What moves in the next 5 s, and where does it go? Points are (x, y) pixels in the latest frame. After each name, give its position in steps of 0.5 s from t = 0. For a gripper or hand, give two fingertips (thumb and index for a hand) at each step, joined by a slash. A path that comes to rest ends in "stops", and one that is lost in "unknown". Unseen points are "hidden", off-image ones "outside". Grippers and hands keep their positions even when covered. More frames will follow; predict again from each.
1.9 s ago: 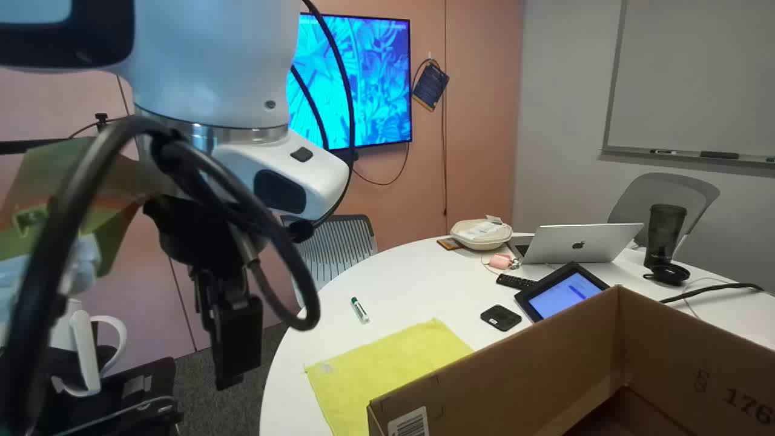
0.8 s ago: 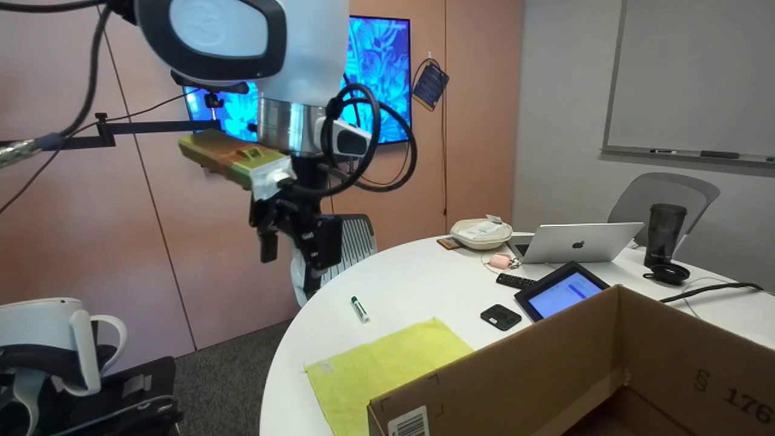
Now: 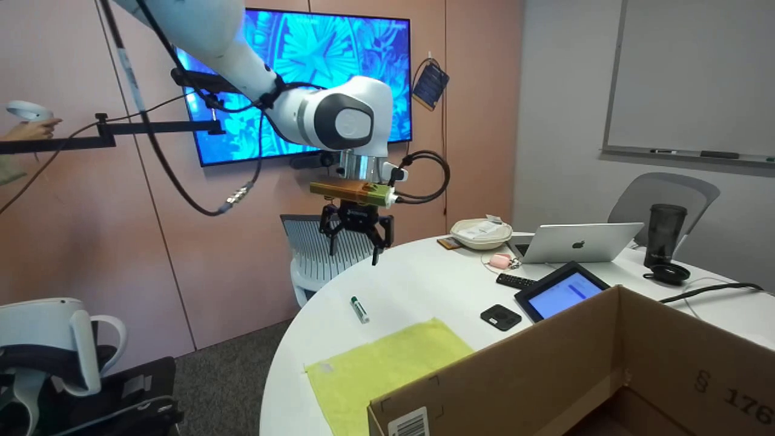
green and white marker: (360, 309) (360, 309) (360, 309) (360, 309) (360, 309) (360, 309) (363, 308) (368, 306) (380, 304) (402, 321) (411, 363)
human hand on the left: (34, 120)/(61, 120) (57, 146)/(80, 144) (70, 162)/(92, 159) outside outside outside outside outside outside outside outside
gripper: (375, 264)/(337, 256) (382, 265)/(347, 263) (375, 274)/(344, 275) (374, 292)/(344, 294) (375, 304)/(346, 307) (377, 310)/(349, 313) (374, 309)/(362, 311) (373, 310)/(367, 311) (383, 302)/(377, 303) (405, 321)/(399, 322) (419, 368)/(412, 369)

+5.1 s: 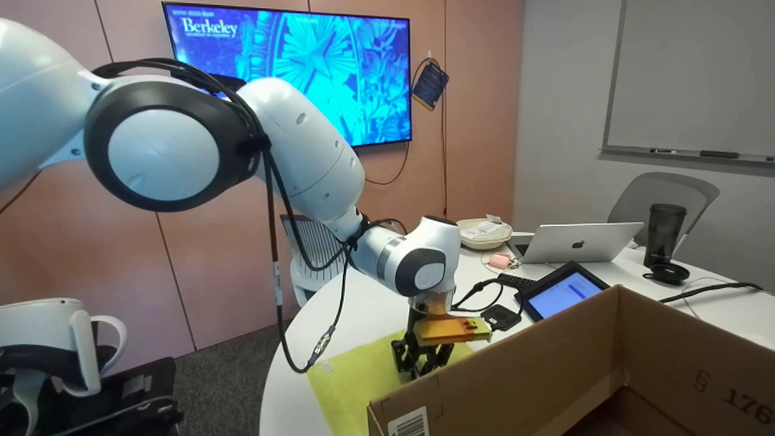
gripper: (422, 383)/(414, 384) (423, 396)/(415, 398) (413, 386)/(405, 389) (413, 385)/(392, 394) (419, 383)/(380, 398) (401, 408)/(356, 423) outside outside outside outside outside

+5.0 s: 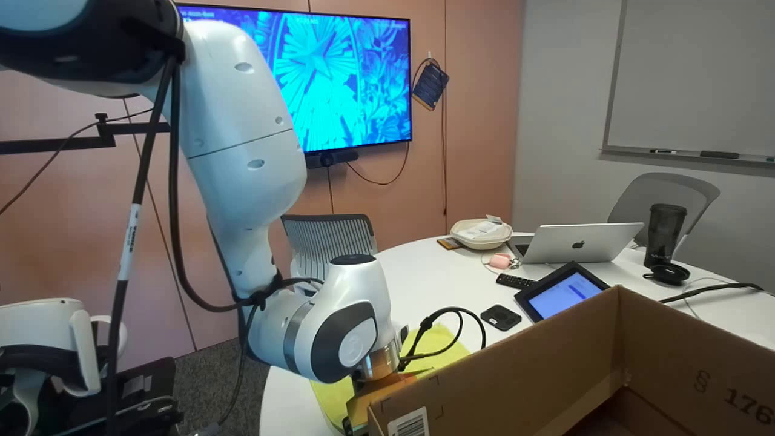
yellow cloth: (396, 378) (397, 372) (405, 367) (415, 367) stops
gripper: outside (399, 426)/(395, 427) (429, 393)/(427, 393) (464, 364)/(462, 364) (477, 370)/(475, 370) (480, 391)/(469, 391) (509, 390)/(480, 387) (505, 386)/(477, 380) (436, 393)/(416, 377) (401, 402)/(388, 373) (399, 408)/(392, 372)

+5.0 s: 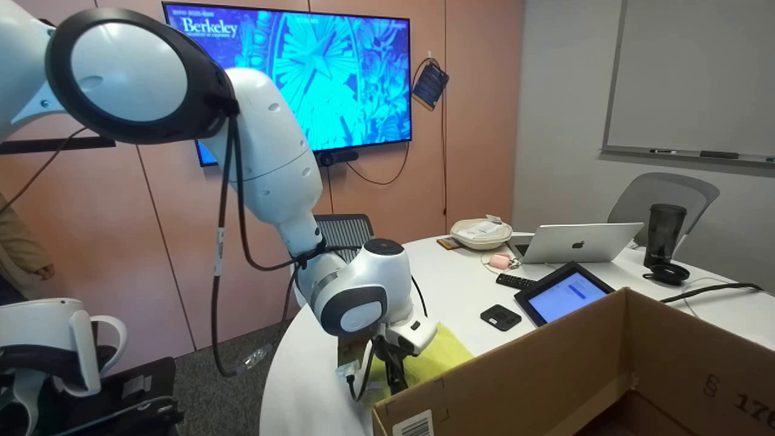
yellow cloth: (418, 367) (418, 367) (419, 365) (421, 362) (424, 356) stops
gripper: (399, 408)/(392, 372) (398, 400)/(394, 378) (395, 380)/(395, 378) (399, 370)/(398, 366) (412, 337)/(411, 334) (421, 318)/(420, 316) (427, 333)/(424, 330) (445, 313)/(429, 302) (440, 299)/(420, 287) (426, 320)/(406, 307) (419, 337)/(398, 323)

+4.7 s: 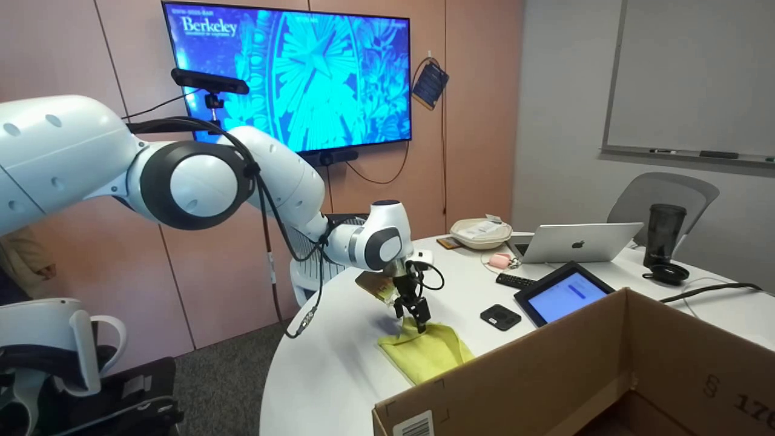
yellow cloth: (430, 355) (430, 354) (430, 354) (430, 353) (431, 353) (431, 352) (433, 351) (437, 356) (437, 363) (436, 371) (437, 372)
gripper: (422, 331)/(402, 318) (415, 336)/(394, 322) (403, 342)/(383, 328) (400, 351)/(381, 336) (396, 348)/(388, 341) (394, 345)/(392, 344) (403, 342)/(401, 340) (420, 349)/(418, 347) (412, 381)/(411, 378) (408, 404)/(405, 396) (422, 405)/(413, 379)

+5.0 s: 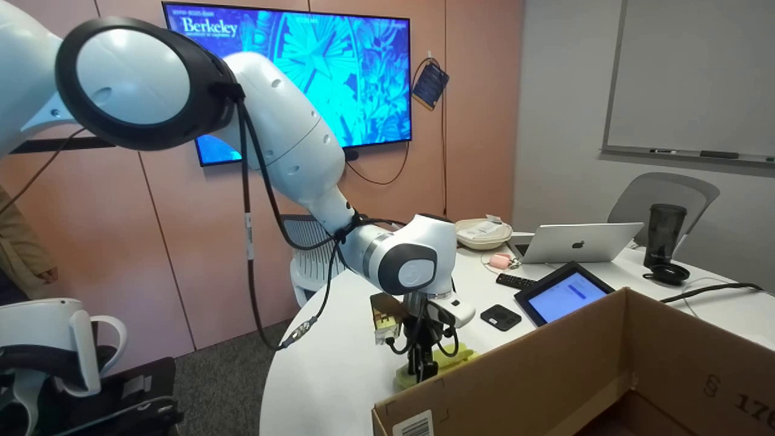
yellow cloth: (437, 372) (437, 375) (437, 377) (437, 379) (436, 378) (432, 375) (425, 369) (417, 360) stops
gripper: (422, 405)/(413, 379) (442, 414)/(435, 380) (447, 434)/(454, 395) outside/(465, 414) outside/(471, 412) (440, 435)/(455, 399) (423, 411)/(431, 377) (407, 392)/(412, 360) (422, 402)/(426, 368) (438, 411)/(443, 375) (440, 416)/(444, 380)

